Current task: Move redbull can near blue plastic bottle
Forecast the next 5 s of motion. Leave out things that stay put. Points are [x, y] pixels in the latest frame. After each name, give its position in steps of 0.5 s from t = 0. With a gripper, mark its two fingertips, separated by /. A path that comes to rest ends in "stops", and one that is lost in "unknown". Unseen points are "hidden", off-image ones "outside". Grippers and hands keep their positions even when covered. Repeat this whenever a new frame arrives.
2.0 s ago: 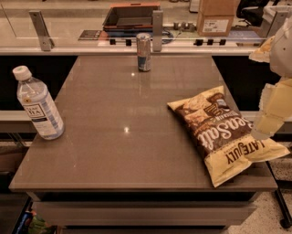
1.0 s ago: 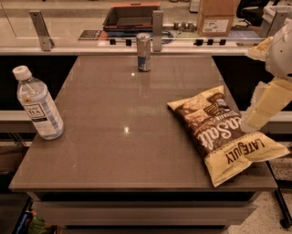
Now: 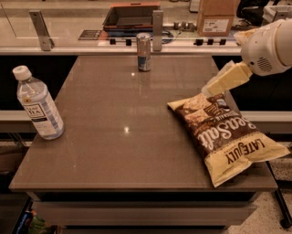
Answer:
robot gripper: [204, 93]/[235, 36] [186, 88]/[219, 44] [177, 83]/[212, 46] [173, 79]/[209, 45] [169, 74]/[208, 42] [163, 66]/[202, 38] [156, 60]/[194, 34] [151, 56]/[186, 31] [147, 53]/[180, 28] [141, 51]/[172, 29] [135, 51]/[165, 29]

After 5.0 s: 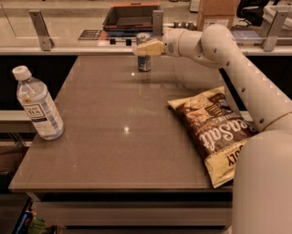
Red Bull can: [144, 52] [144, 52] [143, 52] [143, 52] [142, 52] [145, 48] [154, 41] [148, 43] [135, 49] [119, 56] [105, 65]
robot gripper: [135, 51]/[165, 29] [132, 46]/[151, 31] [134, 42]/[138, 36] [133, 42]/[138, 36] [133, 42]/[137, 36] [135, 37]/[139, 31] [143, 28]/[148, 22] [136, 31]/[141, 24] [123, 37]/[128, 29] [106, 44]/[111, 36] [90, 54]/[97, 44]

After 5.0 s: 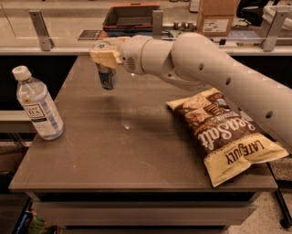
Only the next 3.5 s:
Red Bull can: [105, 65] [97, 76] [89, 87] [82, 97] [79, 105] [79, 104] [78, 104] [76, 105]
robot gripper: [90, 54]/[97, 44] [80, 64]/[88, 53] [70, 75]/[79, 64] [62, 86]/[72, 73] [58, 93]/[68, 81] [57, 93]/[67, 81] [56, 92]/[67, 80] [54, 94]/[68, 79]

